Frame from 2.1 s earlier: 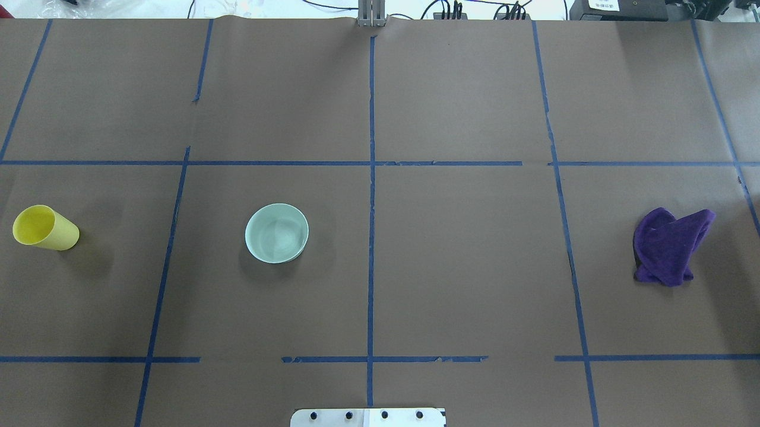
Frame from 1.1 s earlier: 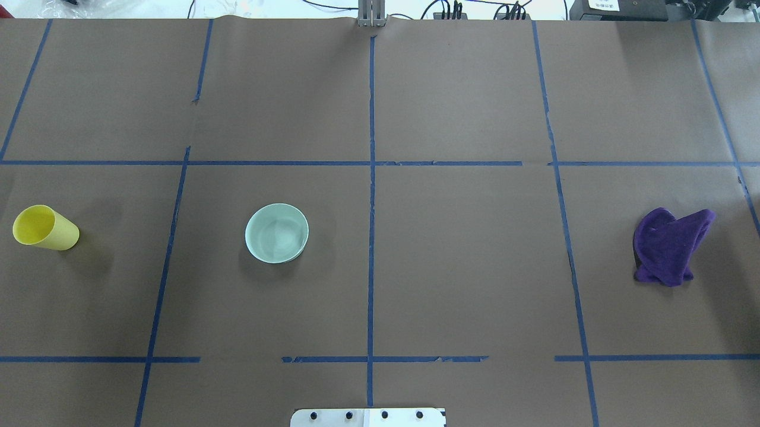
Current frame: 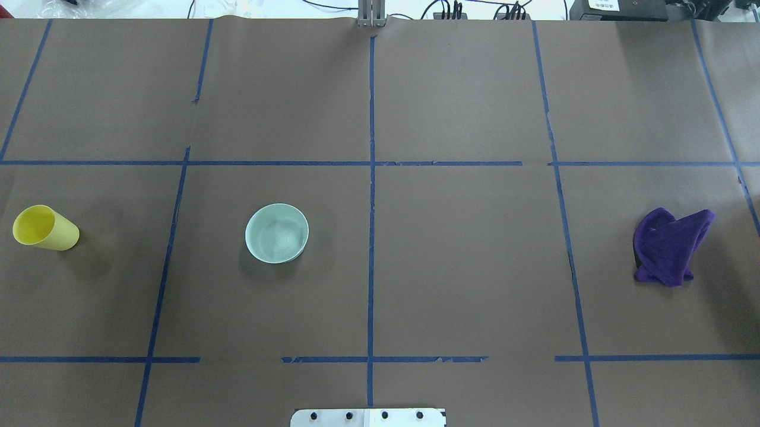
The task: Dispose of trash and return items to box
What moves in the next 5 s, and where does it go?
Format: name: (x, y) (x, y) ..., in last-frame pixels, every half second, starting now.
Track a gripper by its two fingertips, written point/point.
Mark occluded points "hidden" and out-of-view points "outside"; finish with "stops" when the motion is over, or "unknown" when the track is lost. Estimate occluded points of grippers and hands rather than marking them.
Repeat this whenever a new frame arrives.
yellow cup: (45, 228) (45, 228) (45, 228) (46, 227) (41, 228) (1, 242) hidden hidden hidden hidden hidden

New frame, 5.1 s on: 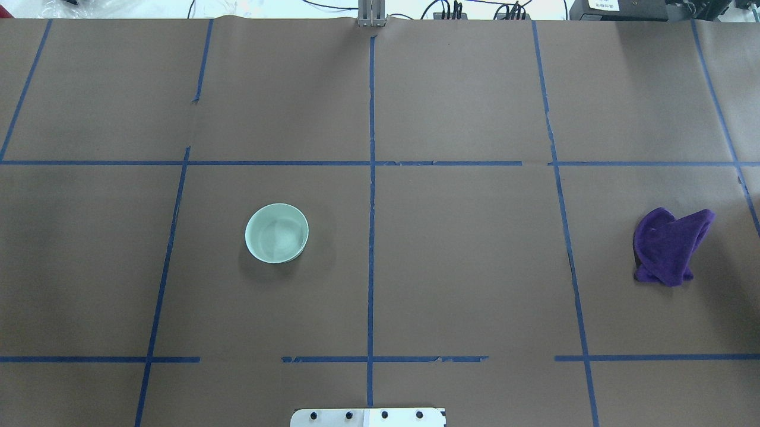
purple cloth: (670, 246) (670, 246) (670, 246) (669, 246) (667, 245) (666, 244) (665, 243) (664, 243) (667, 242) (716, 220) (758, 200)
right gripper: outside (701, 144)/(704, 149) (698, 189)/(708, 194) (695, 229)/(708, 234) (692, 235)/(702, 240) (686, 227)/(695, 230) (679, 217)/(688, 217) (664, 225)/(671, 226) (666, 241)/(672, 244) outside outside

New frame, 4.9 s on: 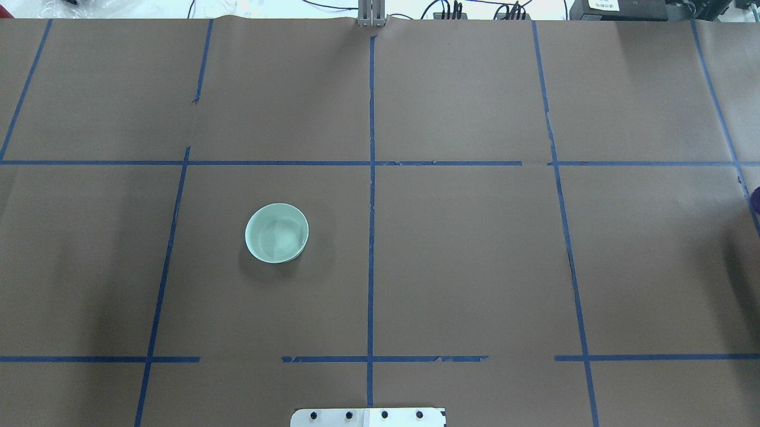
pale green bowl: (277, 232) (277, 232) (277, 232) (277, 232) (277, 232) (277, 232) (257, 222) (179, 179) (101, 137) (42, 104) hidden
left gripper: outside outside outside (97, 139)/(96, 146) (210, 185)/(212, 193) (255, 215)/(254, 222) (248, 225)/(243, 232) (161, 176)/(156, 183) (74, 127)/(69, 134) (7, 90)/(2, 96) outside

